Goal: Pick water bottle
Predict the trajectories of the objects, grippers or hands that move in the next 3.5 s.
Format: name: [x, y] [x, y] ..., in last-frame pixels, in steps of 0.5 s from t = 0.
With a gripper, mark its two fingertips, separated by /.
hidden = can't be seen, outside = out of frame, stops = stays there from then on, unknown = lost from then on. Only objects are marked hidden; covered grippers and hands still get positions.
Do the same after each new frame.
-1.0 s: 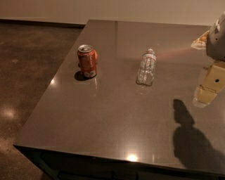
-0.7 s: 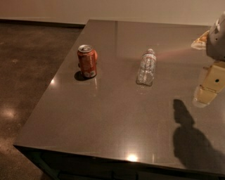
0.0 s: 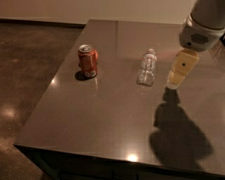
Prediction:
clear plastic water bottle: [147, 68] [147, 68] [147, 68] [147, 68] [147, 67] [147, 66] [146, 64] [147, 54]
robot gripper: [171, 88]/[185, 41] [151, 73]/[175, 42] [138, 70]/[173, 49] [131, 70]/[172, 56] [129, 69]/[167, 63] [130, 69]/[162, 67] [136, 68]/[155, 67] [138, 59]/[156, 54]

